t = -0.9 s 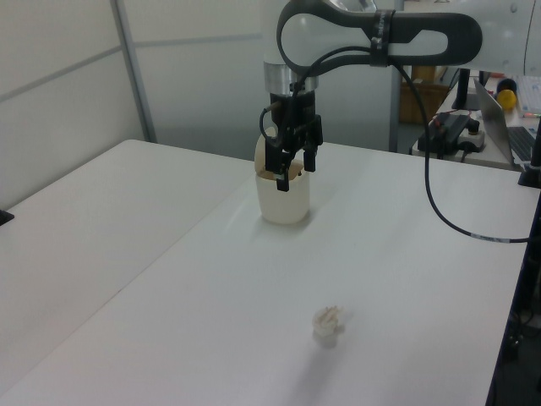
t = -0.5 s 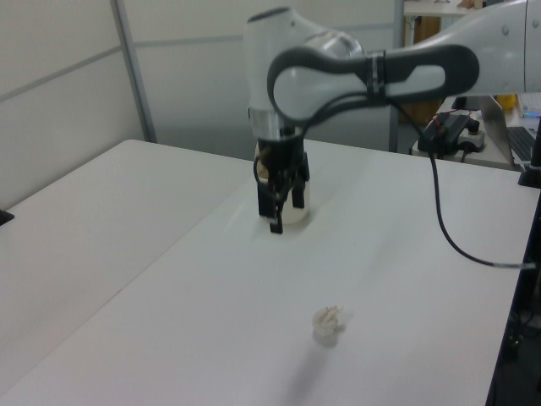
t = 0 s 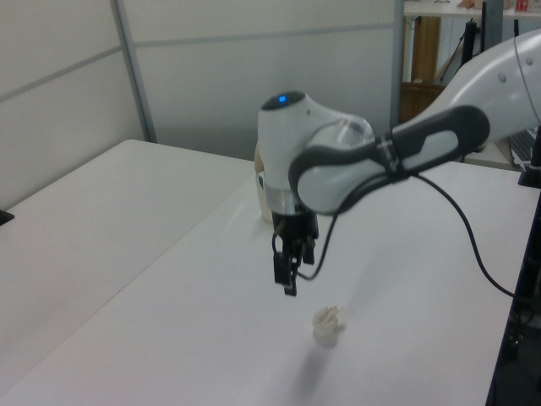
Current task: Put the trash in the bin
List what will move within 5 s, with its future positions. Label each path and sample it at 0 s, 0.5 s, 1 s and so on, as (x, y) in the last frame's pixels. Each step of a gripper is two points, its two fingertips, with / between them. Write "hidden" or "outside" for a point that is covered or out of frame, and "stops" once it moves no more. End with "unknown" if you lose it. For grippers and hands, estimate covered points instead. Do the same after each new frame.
crumpled white tissue: (328, 321) (328, 321) (328, 321) (328, 321) (328, 321) (326, 319) (306, 281) (276, 201) (273, 170) (282, 153) hidden
gripper: (309, 263)/(292, 292) (321, 291)/(305, 322) (323, 297)/(309, 329) (326, 299)/(314, 331) (333, 303)/(321, 336) (330, 310)/(322, 335) (309, 289)/(303, 300) (278, 204)/(268, 210) (275, 171)/(264, 174) (286, 151)/(275, 152) (295, 155)/(277, 157)

